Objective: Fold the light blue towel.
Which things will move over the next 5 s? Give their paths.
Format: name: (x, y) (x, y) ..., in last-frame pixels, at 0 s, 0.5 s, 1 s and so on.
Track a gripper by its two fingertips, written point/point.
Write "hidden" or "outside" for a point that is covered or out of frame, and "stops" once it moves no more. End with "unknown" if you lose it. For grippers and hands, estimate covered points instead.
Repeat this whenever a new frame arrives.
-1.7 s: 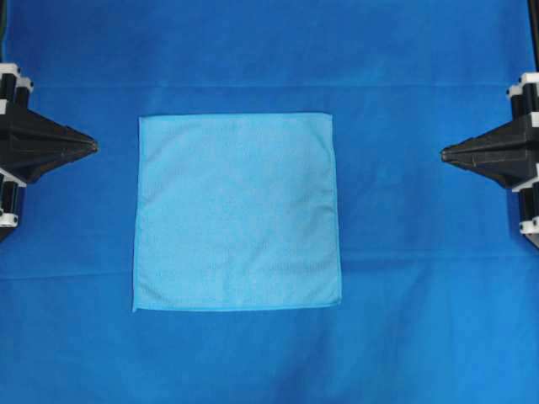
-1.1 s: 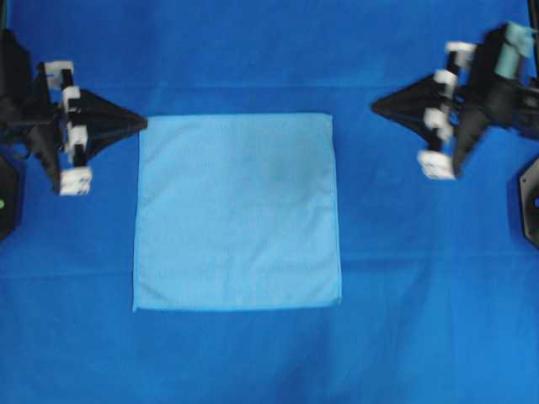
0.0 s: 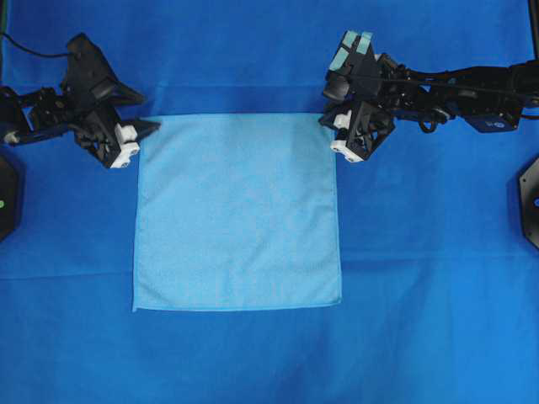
light blue towel: (237, 212) (239, 210) (241, 209) (240, 228) (239, 247) (239, 255) stops
robot's left gripper: (143, 104)/(158, 130) (149, 118)/(151, 120) (155, 115)/(156, 118) (150, 165)/(151, 169) (144, 245)/(144, 249) (142, 288)/(141, 292) (148, 288)/(147, 293) (149, 250)/(141, 294) (156, 194)/(157, 233) (159, 191)/(161, 220) (159, 209)/(159, 213)
robot's right gripper: (318, 125)/(330, 98) (322, 119)/(327, 106) (331, 112)/(336, 98) (325, 159)/(329, 145) (330, 237)/(332, 221) (329, 281)/(330, 264) (321, 297)/(324, 265) (326, 289)/(329, 241) (325, 225)/(337, 184) (325, 226)/(337, 188) (329, 218)/(333, 204)

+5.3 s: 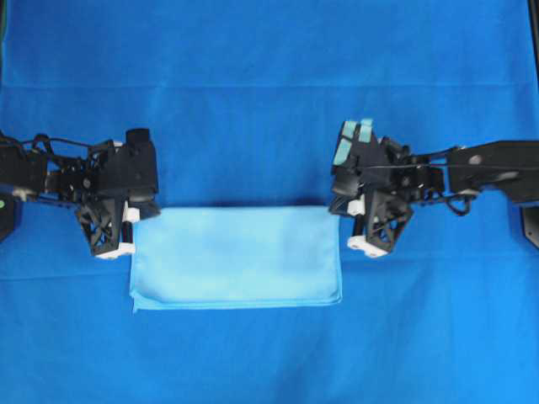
light blue towel: (237, 257) (256, 206) (266, 202) (299, 175) (316, 160) (325, 158) (386, 158) (377, 159) (353, 160) (336, 160) (319, 161)
robot's left gripper: (155, 210)/(155, 214) (158, 192)/(158, 197) (167, 187)/(167, 192) (228, 208)/(227, 213) (308, 240)/(307, 245) (339, 243)/(339, 248) (412, 245)/(411, 250) (393, 240)/(393, 245) (310, 246)/(310, 250) (293, 249)/(294, 253) (278, 250)/(277, 297)
robot's right gripper: (329, 215)/(332, 200) (362, 191)/(365, 174) (377, 183)/(380, 165) (368, 97)/(376, 82) (331, 47)/(340, 32) (332, 39)/(340, 24) (392, 38)/(403, 23) (373, 50)/(382, 36) (308, 58)/(316, 44) (295, 61)/(302, 47) (291, 72)/(315, 30)

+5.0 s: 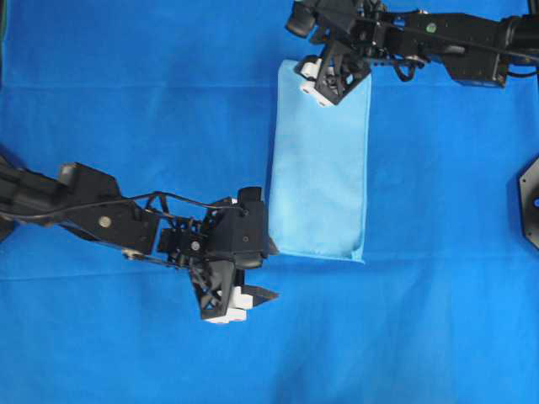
light blue towel: (319, 161) (319, 161) (319, 161) (319, 161) (319, 161) (319, 161) (319, 161) (319, 159) (320, 156) (319, 154) (320, 149)
robot's left gripper: (279, 250)/(277, 297) (255, 233)/(251, 284) (214, 160)/(213, 212) (135, 123)/(136, 176) (140, 121)/(142, 175) (232, 75)/(244, 123) (267, 54)/(284, 93) (278, 52)/(296, 88) (284, 75)/(286, 80) (289, 67)/(291, 71) (294, 68)/(296, 72)
robot's right gripper: (291, 72)/(314, 30) (342, 92)/(364, 45) (414, 142)/(426, 85) (424, 164)/(432, 109) (420, 163)/(429, 108) (388, 106)/(409, 62) (359, 85)/(381, 47) (344, 83)/(366, 47) (352, 77)/(360, 64) (355, 64)/(363, 51) (357, 58)/(365, 44)

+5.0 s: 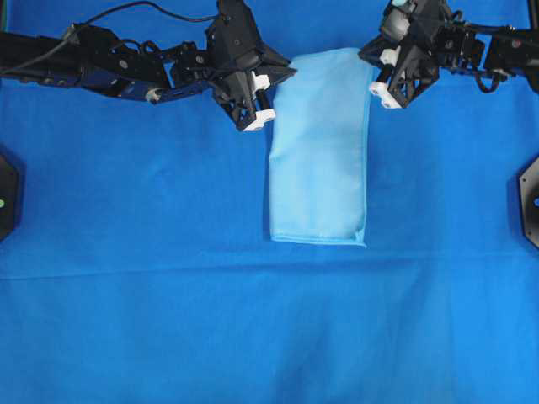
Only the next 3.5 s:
light blue towel: (320, 148) (319, 174) (318, 195) (318, 199) stops
robot's left gripper: (295, 67)/(296, 72) (294, 117)/(295, 122) (281, 210)/(281, 216) (282, 219)/(281, 227) (283, 207)/(279, 242) (240, 193)/(233, 234) (132, 158)/(125, 205) (80, 156)/(74, 200)
robot's right gripper: (357, 58)/(365, 44) (355, 100)/(362, 84) (354, 190)/(358, 173) (350, 213)/(353, 197) (340, 245)/(346, 196) (375, 222)/(380, 169) (448, 177)/(455, 118) (465, 180)/(470, 125)

